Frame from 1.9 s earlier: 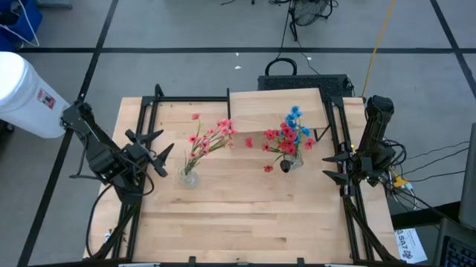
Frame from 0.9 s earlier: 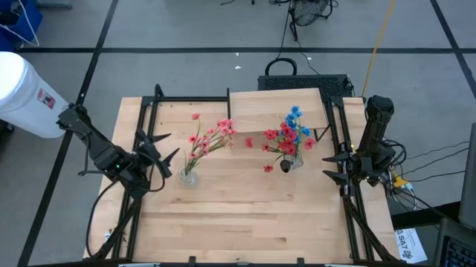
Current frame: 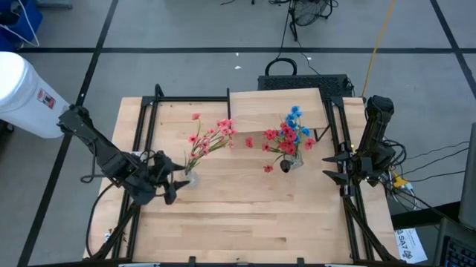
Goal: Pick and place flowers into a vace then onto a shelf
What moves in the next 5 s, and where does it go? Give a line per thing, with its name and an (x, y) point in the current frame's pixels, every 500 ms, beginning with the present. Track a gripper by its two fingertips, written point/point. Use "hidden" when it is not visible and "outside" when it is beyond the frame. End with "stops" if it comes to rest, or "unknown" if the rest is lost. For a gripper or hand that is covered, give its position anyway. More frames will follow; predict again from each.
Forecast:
glass vase with pink flowers: (204, 151) (204, 151) (204, 151) (204, 149) (205, 149) (205, 149) (205, 149) (207, 147) (210, 138) (222, 123) (203, 120)
robot's left gripper: (187, 168)/(191, 181) (177, 178)/(184, 190) (180, 172)/(187, 182) (183, 170)/(190, 179) (184, 169)/(192, 179) (186, 166)/(195, 177) (187, 164)/(195, 175) (189, 164)/(194, 171) (190, 156)/(196, 162) (201, 140)/(207, 146) (211, 108)/(216, 115)

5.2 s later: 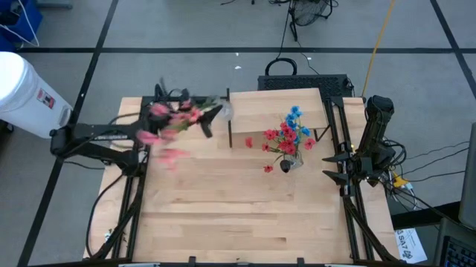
glass vase with pink flowers: (187, 122) (219, 108) (245, 97) (244, 102) (245, 104) (247, 104) stops
robot's left gripper: (218, 97)/(223, 104) (238, 83)/(243, 90) (240, 82)/(245, 89) (238, 85)/(244, 92) (239, 87)/(245, 94) (236, 85)/(246, 95) (233, 99)/(243, 111) (256, 140)/(263, 155) (273, 151)/(278, 165) (270, 157)/(277, 171) (257, 163)/(268, 175)

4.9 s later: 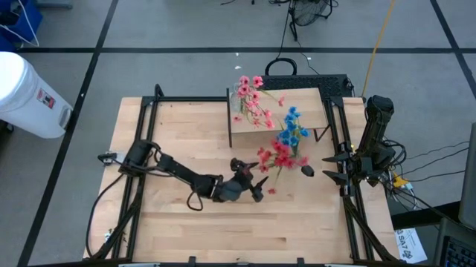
robot's left gripper: (260, 162)/(270, 175) (261, 165)/(271, 178) (272, 157)/(280, 169) (284, 152)/(291, 166) (286, 153)/(291, 166) (286, 152)/(291, 165) (288, 151)/(294, 165) (288, 150)/(294, 164) (288, 149)/(294, 163) (289, 149)/(294, 163) (294, 152)/(300, 167)

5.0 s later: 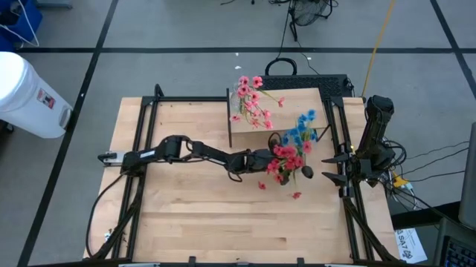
glass vase with pink flowers: (248, 102) (248, 102) (248, 102) (248, 102) (248, 102) (248, 102) (248, 102) (249, 101) (249, 98) (250, 95) (250, 90)
glass vase with red and blue flowers: (292, 154) (295, 155) (297, 156) (298, 156) (297, 154) (298, 152) (300, 138) (298, 120) (295, 107) (291, 96) (287, 88)
robot's left gripper: (294, 152)/(300, 167) (297, 153)/(301, 168) (301, 153)/(305, 168) (304, 156)/(308, 171) (305, 156)/(307, 165) (303, 155)/(306, 164) (303, 140)/(306, 149) (297, 116)/(302, 125) (295, 110)/(300, 119) (287, 94)/(292, 102) (280, 87)/(286, 93)

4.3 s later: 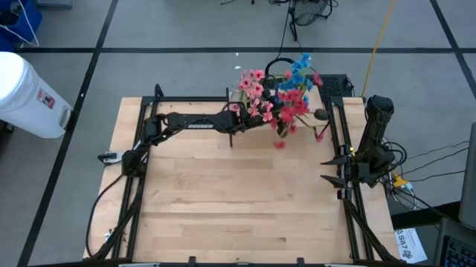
glass vase with pink flowers: (250, 96) (250, 92) (250, 88) (250, 85) (250, 88) (250, 91) (251, 93) (250, 94) (249, 96) stops
glass vase with red and blue flowers: (293, 99) (289, 91) (285, 84) (281, 78) (282, 80) (283, 82) stops
robot's left gripper: (290, 101)/(295, 109) (284, 90)/(289, 97) (275, 84)/(282, 90) (269, 83)/(278, 89) (269, 84)/(279, 90) (274, 86)/(284, 93) (273, 86)/(283, 93) (273, 86)/(283, 93) (273, 85)/(284, 93) (268, 85)/(284, 95) (268, 91)/(284, 100)

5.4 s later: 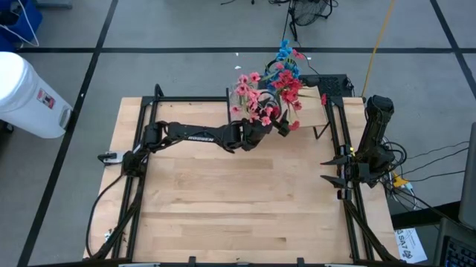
glass vase with red and blue flowers: (284, 85) (284, 92) stops
robot's left gripper: (270, 96)/(287, 107) (275, 107)/(291, 119) (272, 106)/(288, 119) (267, 98)/(283, 109) (263, 101)/(277, 113) (260, 99)/(267, 112) (259, 105)/(263, 117) (254, 118)/(259, 130) (237, 141)/(241, 146) (217, 150)/(217, 150) (184, 143)/(185, 143)

